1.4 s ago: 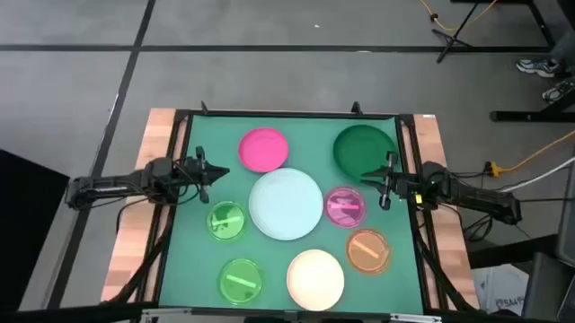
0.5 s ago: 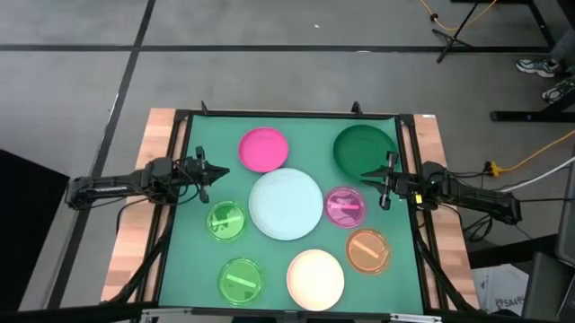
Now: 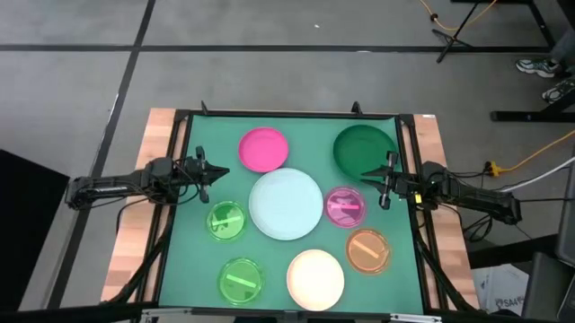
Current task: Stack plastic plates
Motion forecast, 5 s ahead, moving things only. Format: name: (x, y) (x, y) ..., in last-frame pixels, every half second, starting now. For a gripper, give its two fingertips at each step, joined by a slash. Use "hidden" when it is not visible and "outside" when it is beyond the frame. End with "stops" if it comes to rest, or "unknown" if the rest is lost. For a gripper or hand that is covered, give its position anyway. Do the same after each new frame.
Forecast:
robot's left gripper: (230, 171)/(230, 171) (230, 171)/(230, 171) (229, 167)/(229, 167) (229, 166)/(229, 166) (227, 159)/(228, 162) (221, 148)/(226, 156) (222, 149)/(226, 156) (227, 146)/(231, 155) (251, 141)/(255, 151) (306, 136)/(306, 148) (344, 151)/(342, 161)

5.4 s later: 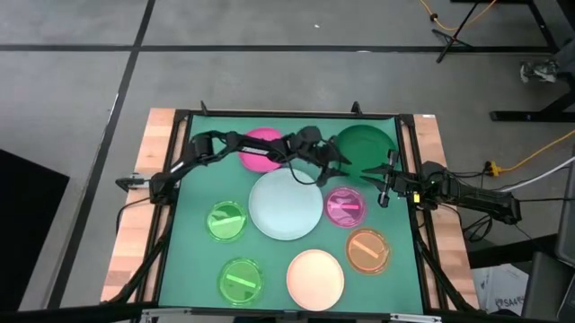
dark green plate: (366, 153) (366, 153) (365, 153) (365, 155) (364, 155) (361, 149) (354, 142) (343, 137) (333, 139) (325, 146) (317, 157)
robot's left gripper: (352, 166)/(349, 176) (348, 170)/(345, 180) (343, 166)/(342, 176) (337, 165)/(336, 175) (337, 167)/(336, 176) (337, 169)/(336, 175) (336, 164)/(335, 167) (336, 166)/(336, 166) (336, 170)/(336, 170) (329, 168)/(329, 168) (318, 178)/(318, 178)

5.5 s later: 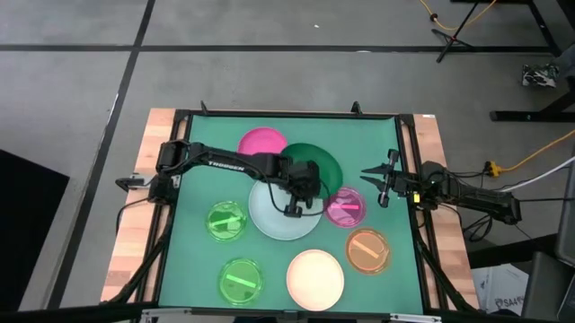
dark green plate: (308, 173) (298, 181) (293, 188) (289, 194) stops
robot's left gripper: (311, 198)/(311, 198) (303, 208)/(303, 208) (297, 224)/(297, 224) (293, 227)/(293, 227) (293, 227)/(293, 230) (294, 227)/(294, 231) (266, 207)/(266, 212) (249, 200)/(248, 205) (249, 200)/(249, 204) (250, 183)/(251, 187) (250, 161)/(251, 165)
robot's right gripper: (361, 176)/(362, 172) (361, 177)/(362, 172) (361, 177)/(362, 172) (361, 177)/(362, 172) (361, 177)/(362, 172) (361, 176)/(362, 171) (363, 167)/(365, 160) (372, 165)/(374, 154) (360, 161)/(362, 151) (338, 151)/(341, 141) (320, 150)/(324, 140)

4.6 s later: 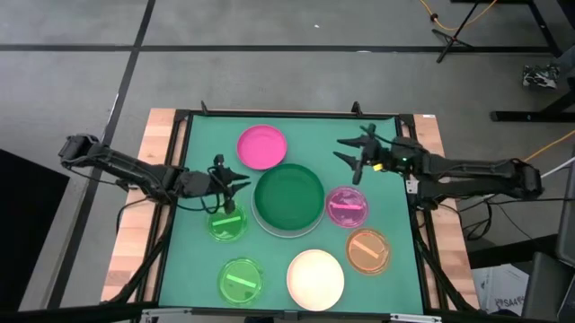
bright pink plate: (261, 147) (261, 147) (261, 147) (261, 147) (259, 144) (257, 139) (254, 135) (285, 146) (293, 182) (292, 188) (292, 189)
robot's left gripper: (250, 177)/(251, 182) (249, 157)/(251, 160) (254, 156)/(256, 162) (254, 164)/(255, 171) (252, 167)/(253, 173) (253, 165)/(254, 167) (263, 154)/(263, 154) (286, 173)/(286, 173) (285, 203)/(285, 204) (286, 209)/(286, 210) (285, 211)/(285, 213)
robot's right gripper: (333, 151)/(337, 141) (318, 150)/(321, 140) (315, 153)/(317, 143) (314, 160)/(315, 150) (314, 160)/(315, 150) (314, 160)/(315, 150) (313, 179)/(312, 168) (315, 199)/(313, 188) (321, 219)/(317, 208) (332, 242)/(326, 231) (331, 240)/(326, 229)

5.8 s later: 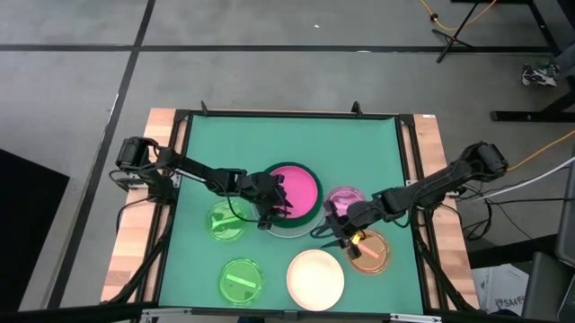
cream plate: (315, 280) (315, 280) (315, 280) (315, 280) (315, 280) (315, 280) (333, 282) (314, 248) (295, 214) (286, 192) (291, 190)
robot's left gripper: (293, 208)/(291, 213) (298, 206)/(297, 212) (298, 206)/(297, 212) (298, 206)/(297, 212) (298, 206)/(297, 212) (298, 200)/(298, 206) (286, 193)/(285, 198) (258, 185)/(257, 191) (249, 184)/(248, 190) stops
robot's right gripper: (321, 246)/(316, 236) (320, 251)/(317, 241) (323, 254)/(319, 245) (323, 255)/(319, 246) (325, 257)/(321, 248) (324, 257)/(322, 249) (321, 253)/(321, 253) (299, 248)/(299, 248) (278, 194)/(278, 194) (286, 163)/(286, 163) (290, 164)/(290, 164)

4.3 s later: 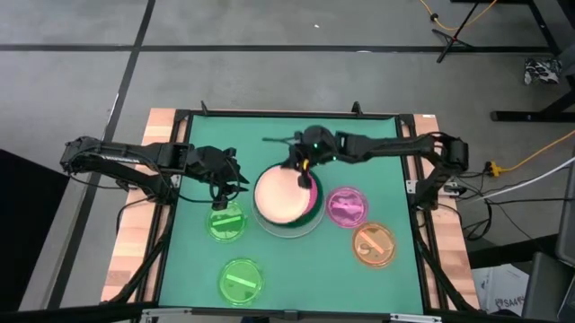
robot's left gripper: (249, 184)/(248, 190) (248, 184)/(247, 190) (248, 184)/(247, 190) (247, 184)/(246, 190) (239, 186)/(239, 191) (223, 194)/(225, 198) (213, 199)/(215, 203) (212, 199)/(215, 203) (212, 199)/(215, 203) (215, 201)/(218, 204) (220, 202)/(223, 206)
robot's right gripper: (282, 166)/(282, 166) (288, 164)/(288, 164) (290, 165)/(290, 165) (290, 167)/(290, 163) (289, 169)/(289, 164) (290, 170)/(289, 164) (290, 184)/(288, 178) stops

